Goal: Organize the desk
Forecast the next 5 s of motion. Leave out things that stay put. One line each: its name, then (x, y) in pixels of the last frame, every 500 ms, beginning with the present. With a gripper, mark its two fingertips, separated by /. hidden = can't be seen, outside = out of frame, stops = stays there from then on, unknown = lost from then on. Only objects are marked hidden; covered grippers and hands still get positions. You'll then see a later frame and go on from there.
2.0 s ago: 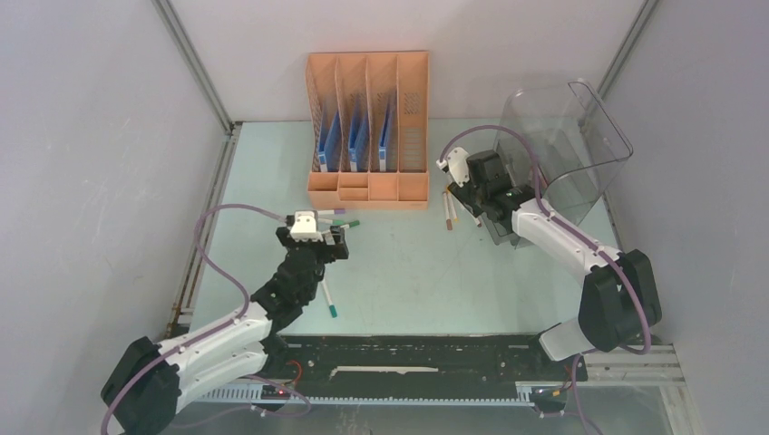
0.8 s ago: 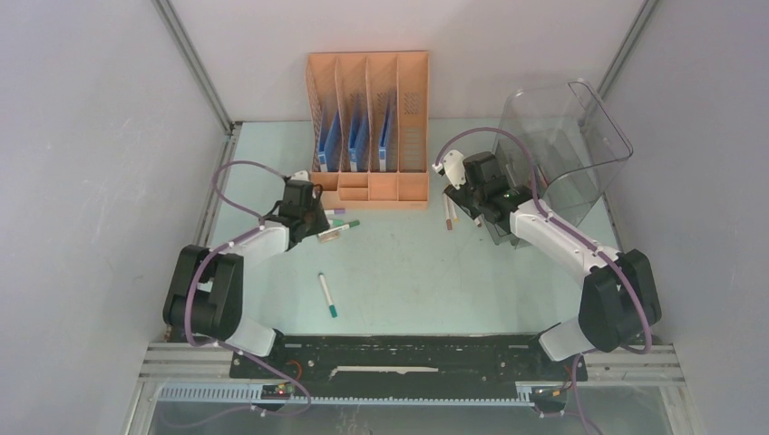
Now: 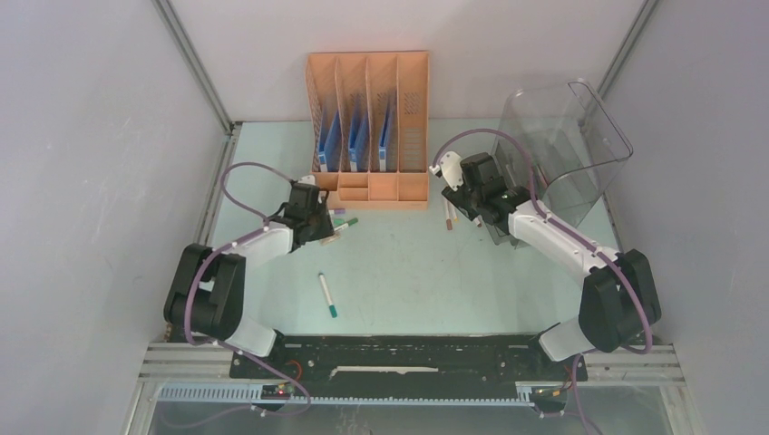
tan-capped white marker: (317, 240) (317, 240) (317, 238) (320, 233) (320, 232) (320, 231) (321, 229) (324, 226) (329, 229) (339, 234) (356, 229)
robot's left gripper: (323, 231)/(332, 229) (333, 226)/(340, 225) (330, 231)/(339, 230) (328, 231)/(339, 230) (328, 232)/(340, 230) (328, 232)/(340, 230) (327, 231)/(341, 230) (329, 231)/(337, 230) (335, 231)/(336, 231) (337, 236)/(338, 236) (356, 222)/(357, 222)
robot's right gripper: (467, 204)/(480, 190) (467, 204)/(479, 190) (467, 204)/(480, 190) (468, 204)/(481, 189) (468, 204)/(481, 189) (468, 204)/(480, 189) (467, 204)/(480, 189) (468, 204)/(481, 189) (468, 203)/(481, 188) (467, 201)/(481, 186) (446, 218)/(456, 201)

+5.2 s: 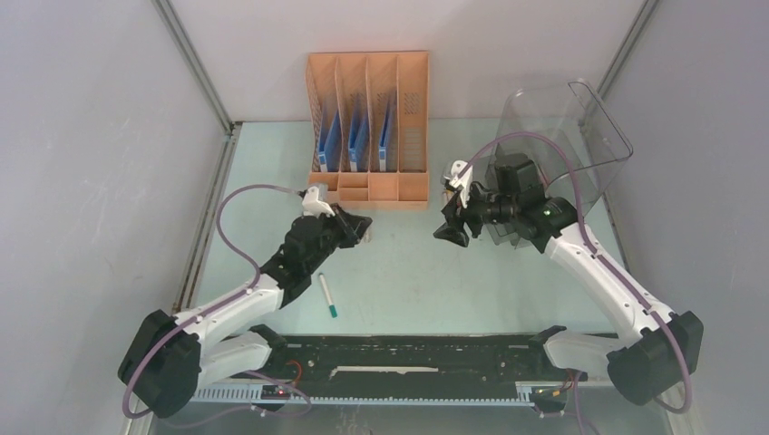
tan-capped white marker: (364, 227) (396, 222) (421, 223) (428, 224) hidden (443, 208) hidden hidden hidden hidden hidden
robot's left gripper: (369, 219)/(370, 219) (396, 213)/(396, 213) (419, 214)/(420, 214) (425, 217)/(425, 217) (415, 215)/(423, 216) (350, 216)/(382, 220) (323, 226)/(358, 226) (322, 226)/(357, 226) (322, 227)/(357, 228) (329, 225)/(364, 227) (344, 224)/(378, 229)
robot's right gripper: (435, 233)/(442, 212) (424, 245)/(428, 226) (421, 244)/(427, 222) (421, 236)/(422, 233) (424, 233)/(424, 233) (455, 206)/(455, 206) (484, 193)/(486, 191) (493, 198)/(502, 191) (489, 200)/(501, 190) (477, 205)/(488, 194) (469, 211)/(478, 200)

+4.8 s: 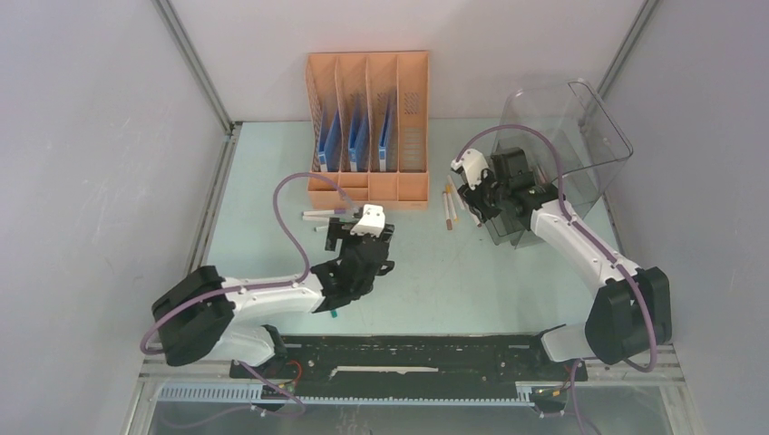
smoky transparent drawer: (495, 201) (495, 201) (496, 201) (505, 196) (519, 191) (526, 188) stops
smoky transparent drawer: (517, 204) (517, 204) (517, 204) (517, 204) (517, 204) (517, 204) (517, 204) (514, 205) (507, 208) (501, 210) (498, 212)
robot's right gripper: (472, 210)/(482, 199) (461, 216)/(468, 207) (461, 220)/(461, 219) (478, 215)/(478, 215) (502, 208)/(505, 204) (500, 209)/(507, 203) (495, 215)/(504, 206) (497, 219)/(508, 207) (493, 219)/(503, 209) (477, 224)/(485, 216) (458, 226)/(465, 218)

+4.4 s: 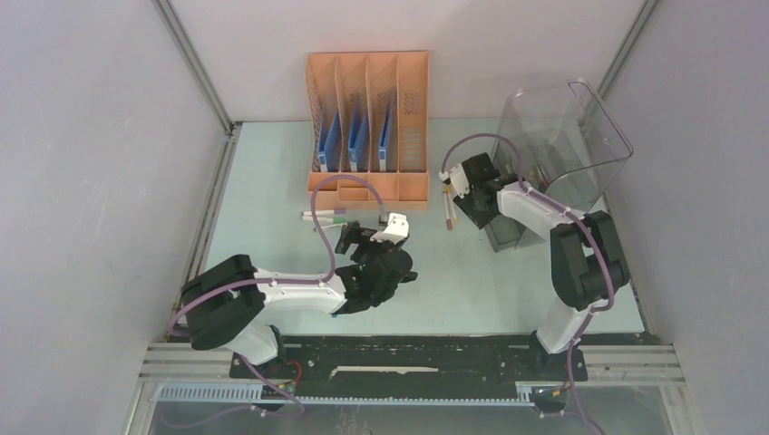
robot's left gripper: (345, 226)/(378, 231) (345, 226)/(377, 232) (344, 226)/(377, 231) (331, 236)/(367, 238) (310, 266)/(340, 256) (308, 283)/(338, 270) (314, 287)/(336, 276) (318, 287)/(333, 280) (324, 283)/(332, 279) stops
robot's right gripper: (479, 223)/(486, 216) (459, 227)/(466, 219) stops

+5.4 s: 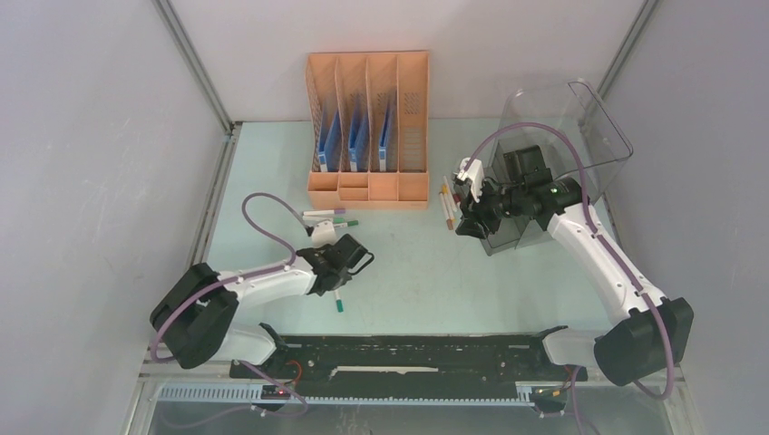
teal-capped white marker: (336, 290) (349, 279) (368, 259) (395, 230) (424, 216) (431, 214) (445, 207) hidden (490, 202) stops
robot's left gripper: (333, 277)/(334, 277) (337, 280)/(338, 280) (365, 242)/(366, 242) (395, 205)/(395, 205) (423, 197)/(424, 197) (431, 197)/(432, 197) (405, 179)/(425, 187) (390, 123)/(418, 136) (396, 150)/(422, 164) (410, 154)/(433, 165) (411, 155)/(433, 165)
robot's right gripper: (457, 231)/(461, 220) (452, 235)/(455, 223) (441, 240)/(442, 226) (431, 238)/(433, 225) (424, 229)/(428, 219) (425, 222)/(426, 222) (440, 213)/(440, 213) (464, 192)/(464, 192) (478, 199)/(479, 199) (478, 210)/(488, 202) (455, 218)/(465, 211)

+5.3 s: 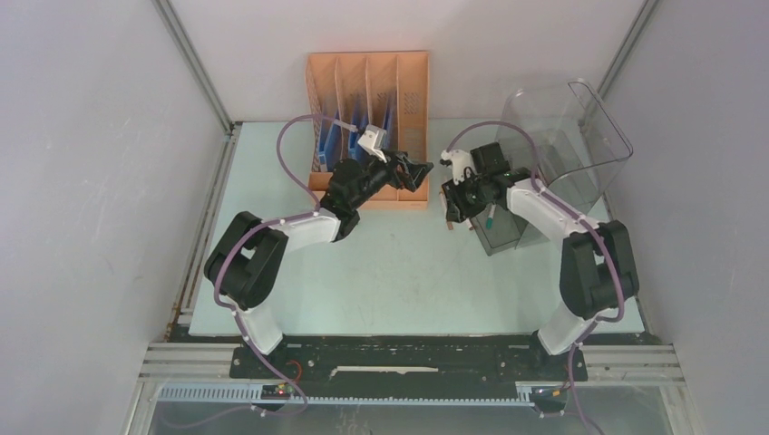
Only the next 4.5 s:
brown-capped white marker: (447, 211) hidden (447, 211) (447, 211) (447, 211) (445, 212) (442, 213) (434, 216) (427, 217) (424, 217)
robot's right gripper: (448, 219)/(457, 213) (451, 226)/(460, 219) (459, 224)/(469, 218) (461, 224)/(470, 217) (464, 222)/(474, 215) (465, 221)/(468, 219) (460, 224)/(463, 221) (458, 224)/(458, 224) (454, 223)/(454, 223) (455, 219)/(455, 218)

